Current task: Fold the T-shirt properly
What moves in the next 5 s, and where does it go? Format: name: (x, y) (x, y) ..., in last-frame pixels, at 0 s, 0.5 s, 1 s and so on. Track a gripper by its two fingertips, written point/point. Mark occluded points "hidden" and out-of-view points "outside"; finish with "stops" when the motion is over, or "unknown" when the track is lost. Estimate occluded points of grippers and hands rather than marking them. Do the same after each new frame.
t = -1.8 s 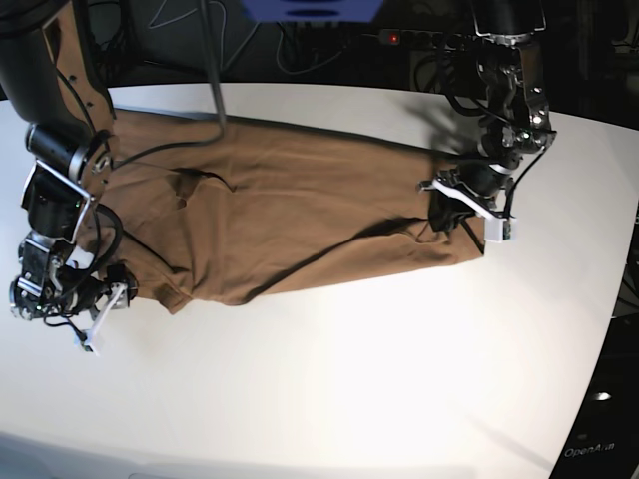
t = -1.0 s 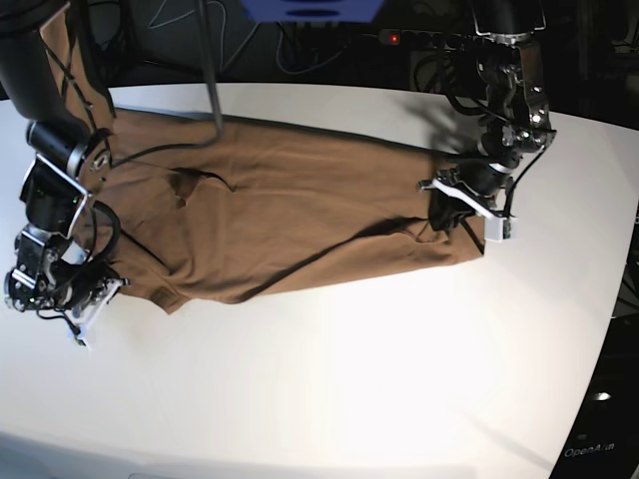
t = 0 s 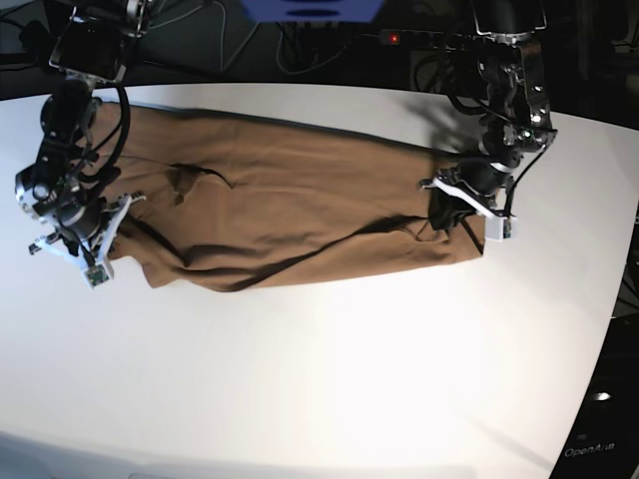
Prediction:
brown T-shirt: (263, 201) (276, 193) (272, 181) (265, 175) (261, 171) (257, 171) (253, 170) (251, 170) (250, 171) stops
robot's left gripper: (438, 221)/(435, 221) (447, 221)/(444, 221) (481, 241)/(478, 241) (502, 243)/(499, 243) (499, 241)/(496, 241) (496, 230)/(493, 230) (496, 237)/(493, 236) (444, 259)/(441, 258) (430, 225)/(427, 224) stops
robot's right gripper: (109, 252)/(107, 253) (138, 190)/(136, 191) (102, 184)/(101, 186) (92, 178)/(90, 179) (91, 163)/(90, 164) (96, 152)/(94, 154) (110, 138)/(109, 139) (111, 139)/(109, 141) (104, 149)/(102, 150) (79, 167)/(77, 168) (92, 123)/(90, 124)

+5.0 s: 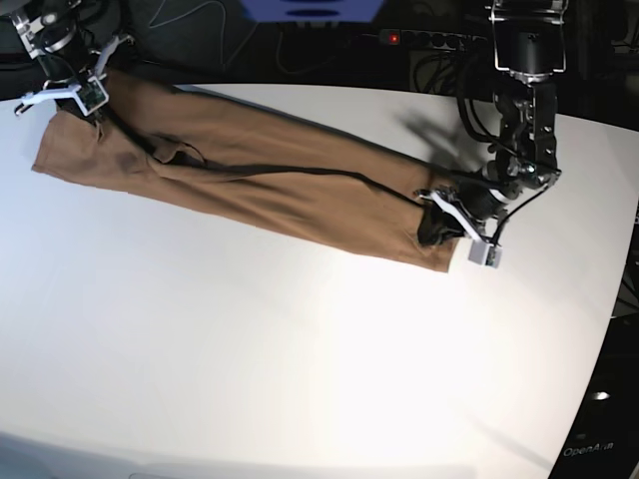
brown T-shirt: (246, 173) (238, 160) (240, 160) (240, 160) (241, 160) (242, 161) (243, 161) (247, 162) (252, 168) (257, 175) (255, 169)
robot's left gripper: (429, 227)/(427, 226) (431, 227)/(429, 226) (433, 225)/(430, 224) (433, 224)/(431, 223) (433, 224)/(431, 223) (433, 224)/(431, 223) (436, 221)/(434, 221) (437, 216)/(435, 215) (452, 193)/(450, 193) (446, 175)/(444, 175) (436, 150)/(434, 150)
robot's right gripper: (92, 125)/(90, 126) (61, 104)/(59, 105) (63, 107)/(61, 107) (77, 92)/(59, 98) (82, 89)/(33, 100) (27, 120)/outside (24, 160)/(22, 160) (54, 138)/(53, 138) (55, 164)/(54, 164) (61, 216)/(60, 216) (65, 216)/(64, 216)

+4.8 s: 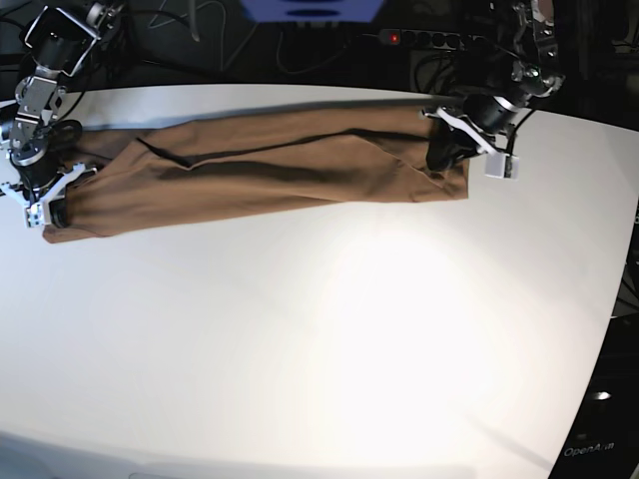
robot's left gripper: (435, 149)/(433, 149) (462, 149)/(460, 149) (494, 189)/(491, 188) (537, 117)/(525, 116) (578, 131)/(543, 130) (538, 158)/(505, 152) (514, 140)/(486, 134) (514, 139)/(487, 133) (481, 158)/(459, 154) (468, 176)/(446, 171) (466, 179)/(443, 173)
robot's right gripper: (65, 216)/(64, 216) (65, 215)/(64, 216) (72, 214)/(71, 214) (72, 214)/(70, 214) (72, 214)/(71, 214) (72, 214)/(71, 214) (77, 213)/(76, 213) stops

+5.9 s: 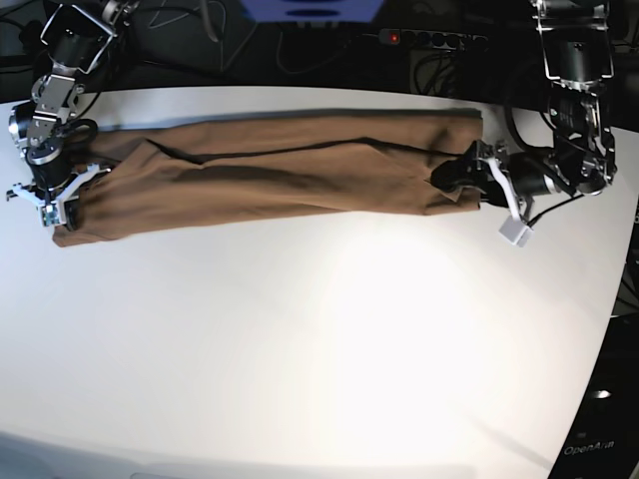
brown T-shirt: (267, 172) (267, 172) (267, 172) (268, 171) (275, 180) (284, 186) (273, 183) (252, 185) (241, 187) (234, 189) (234, 191)
robot's left gripper: (461, 170)/(439, 160) (476, 155)/(456, 144) (470, 151)/(450, 139) (445, 129)/(444, 128) (479, 165)/(478, 164) (586, 154)/(584, 151) (562, 157)/(560, 155) (513, 179)/(511, 177) (497, 208)/(495, 205) (456, 225)/(454, 223) (407, 214)/(404, 212)
robot's right gripper: (82, 216)/(81, 216) (83, 218)/(82, 218) (83, 219)/(82, 219) (83, 219)/(82, 219) (84, 220)/(84, 220) (108, 222)/(107, 223) (103, 222)/(102, 222) (95, 224)/(94, 224) stops

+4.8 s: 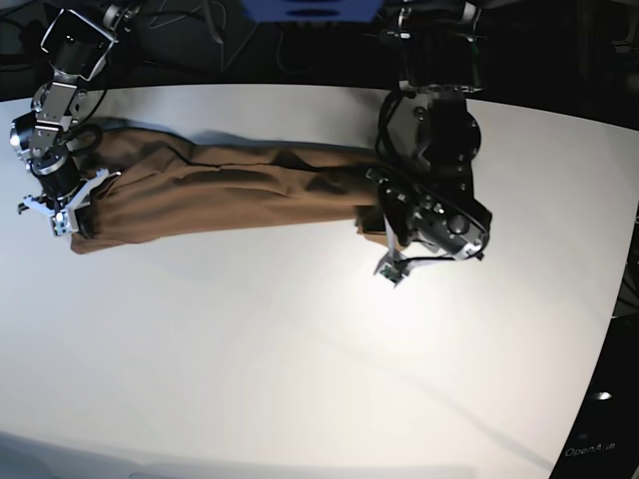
brown T-shirt: (230, 191) (240, 193) (254, 187) (266, 185) (249, 187) (224, 190) (199, 194) (191, 194) (184, 193) stops
robot's left gripper: (421, 214)/(418, 212) (414, 218)/(411, 217) (473, 171)/(470, 171) (519, 152)/(516, 152) (455, 171)/(452, 171) (401, 184)/(399, 183) (304, 206)/(302, 204) (248, 189)/(245, 188) (209, 226)/(208, 225) (188, 201)/(186, 200) (194, 196)/(192, 195)
robot's right gripper: (89, 223)/(88, 223) (93, 228)/(92, 228) (79, 229)/(78, 229) (70, 230)/(69, 230) (75, 227)/(74, 228) (75, 227)/(74, 228) (77, 227)/(76, 228) (77, 226)/(76, 227) (79, 226)/(78, 227) (86, 227)/(85, 227) (85, 227)/(84, 227)

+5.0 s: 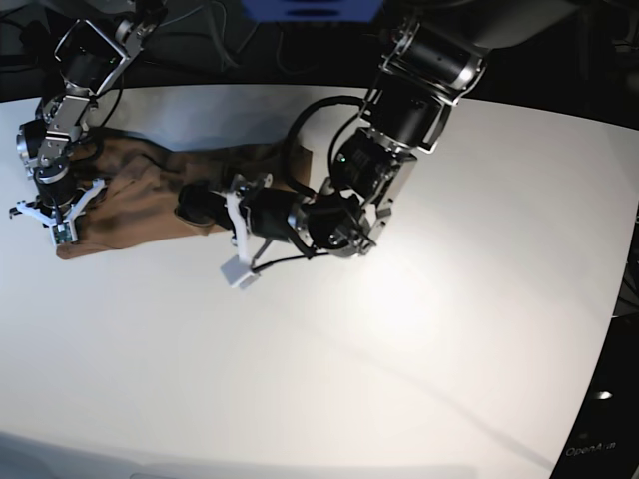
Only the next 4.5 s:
robot's left gripper: (194, 196)/(192, 195) (216, 211)/(176, 192) (213, 211)/(174, 186) (217, 255)/(182, 220) (295, 244)/(258, 234) (285, 206)/(249, 197) (280, 204)/(243, 195) (268, 200)/(232, 191) (257, 198)/(256, 198) (258, 187)/(257, 187)

